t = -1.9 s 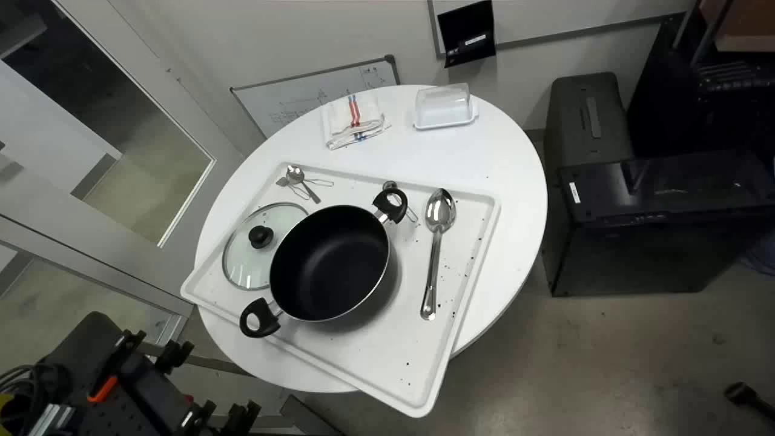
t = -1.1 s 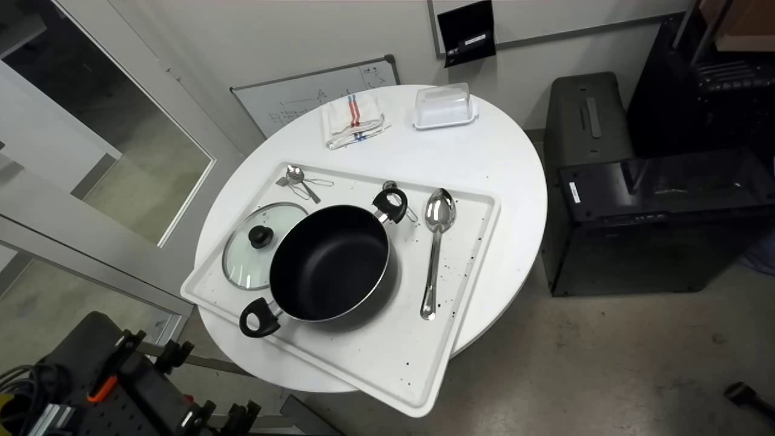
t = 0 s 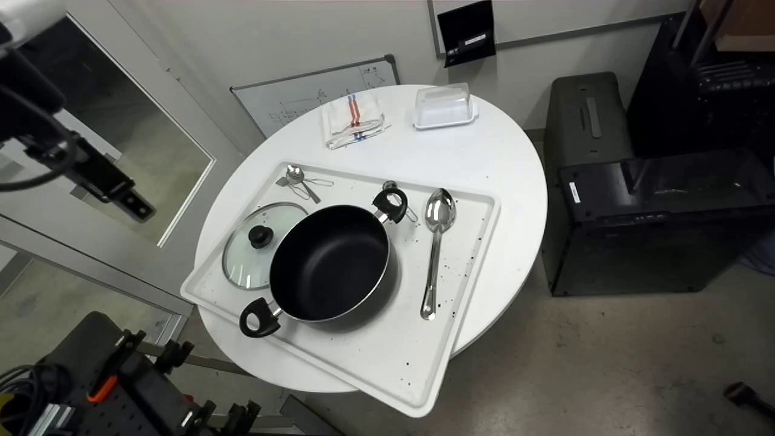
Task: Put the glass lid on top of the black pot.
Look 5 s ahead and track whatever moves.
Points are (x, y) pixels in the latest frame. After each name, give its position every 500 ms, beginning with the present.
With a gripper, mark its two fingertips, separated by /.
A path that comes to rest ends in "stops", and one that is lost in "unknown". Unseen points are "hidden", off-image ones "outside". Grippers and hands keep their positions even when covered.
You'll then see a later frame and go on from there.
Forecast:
gripper: (151, 217)/(118, 200) (209, 216)/(177, 216) (238, 218)/(208, 224) (250, 225)/(222, 232) (257, 233)/(230, 238) (264, 239)/(238, 243) (268, 235)/(242, 238) (270, 237)/(243, 240) (268, 240)/(249, 242) (267, 240)/(253, 242) (262, 237)/(247, 240)

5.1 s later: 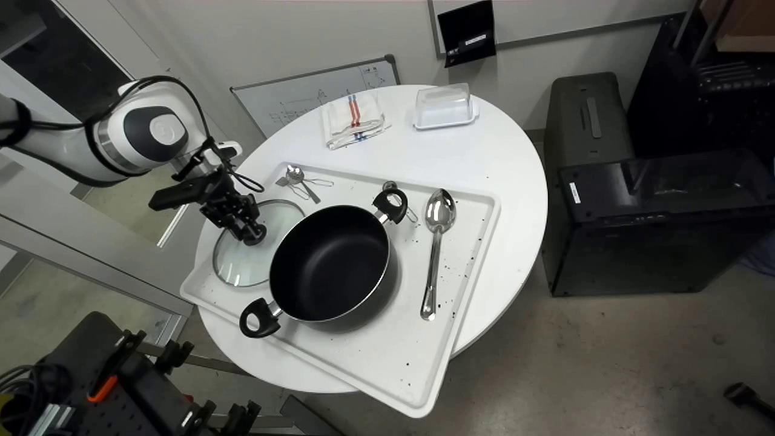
glass lid with black knob: (259, 242) (241, 237) (230, 233) (240, 239) (269, 246) (295, 252) (314, 256) (323, 256) stops
gripper: (260, 237)/(245, 239) (240, 228)/(225, 232) (226, 222)/(210, 228) (233, 228)/(217, 233) (265, 236)/(249, 237) (292, 247)/(276, 245) (309, 250)/(292, 245) (317, 252)/(302, 246) (323, 254)/(308, 247) stops

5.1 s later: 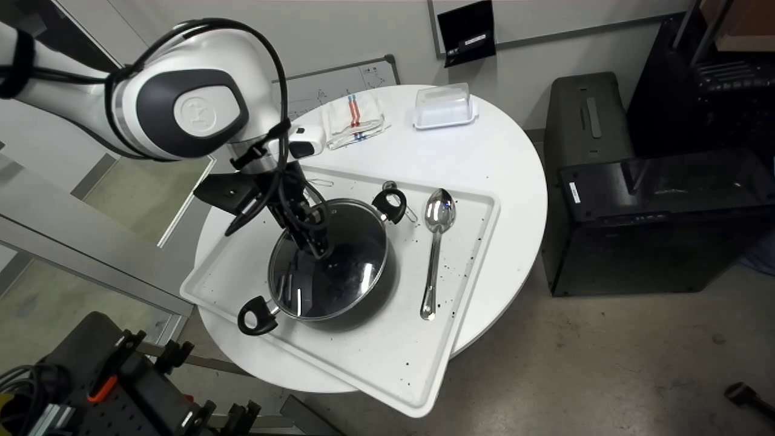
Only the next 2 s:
gripper: (323, 257)/(308, 250) (320, 258)/(304, 251) (313, 260)/(297, 253) (312, 261)/(296, 254) (312, 260)/(283, 247)

